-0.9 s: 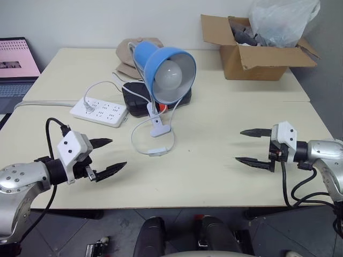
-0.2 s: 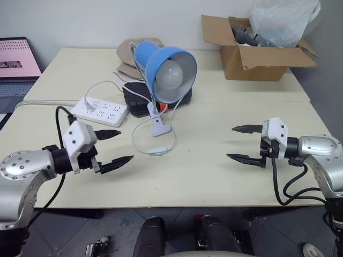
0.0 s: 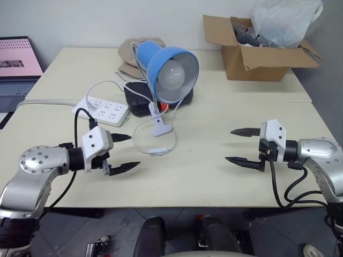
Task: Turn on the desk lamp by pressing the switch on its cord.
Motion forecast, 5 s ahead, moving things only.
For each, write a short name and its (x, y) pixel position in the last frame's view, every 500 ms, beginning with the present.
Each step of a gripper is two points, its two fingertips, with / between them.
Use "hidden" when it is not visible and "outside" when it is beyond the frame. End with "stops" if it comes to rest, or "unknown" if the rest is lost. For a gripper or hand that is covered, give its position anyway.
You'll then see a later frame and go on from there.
white inline cord switch: (158, 152) (158, 152) (158, 152) (159, 152) (177, 153) (181, 152) (182, 151) (182, 153) (182, 153) (184, 148) (187, 143)
left gripper: (132, 137)/(141, 162) (149, 140)/(153, 163) (154, 142)/(156, 162) (156, 149)/(159, 155) (175, 150)/(176, 157) (178, 149)/(180, 156) (180, 149)/(181, 156) (180, 150)/(181, 157) (180, 151)/(180, 157) (182, 146)/(183, 152) (185, 140)/(186, 146)
right gripper: (230, 132)/(225, 157) (229, 139)/(222, 164) (228, 143)/(221, 168) (229, 143)/(222, 168) (203, 135)/(196, 162) (188, 139)/(182, 163) (186, 142)/(182, 158) (183, 149)/(182, 157) (183, 149)/(182, 158) (203, 143)/(198, 162) (221, 139)/(214, 166)

